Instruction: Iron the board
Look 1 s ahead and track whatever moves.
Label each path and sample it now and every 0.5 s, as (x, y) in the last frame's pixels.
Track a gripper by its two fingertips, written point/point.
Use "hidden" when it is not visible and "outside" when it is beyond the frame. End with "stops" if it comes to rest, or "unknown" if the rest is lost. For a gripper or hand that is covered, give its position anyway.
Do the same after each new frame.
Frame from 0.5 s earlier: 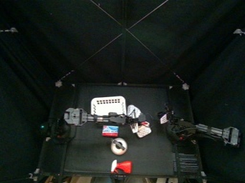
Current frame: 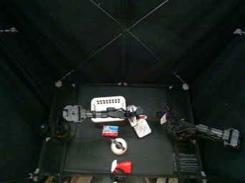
small red and white iron: (139, 117) (136, 111) (134, 110)
left gripper: (137, 119)/(137, 115) (134, 112)/(134, 109) (133, 111)/(132, 107)

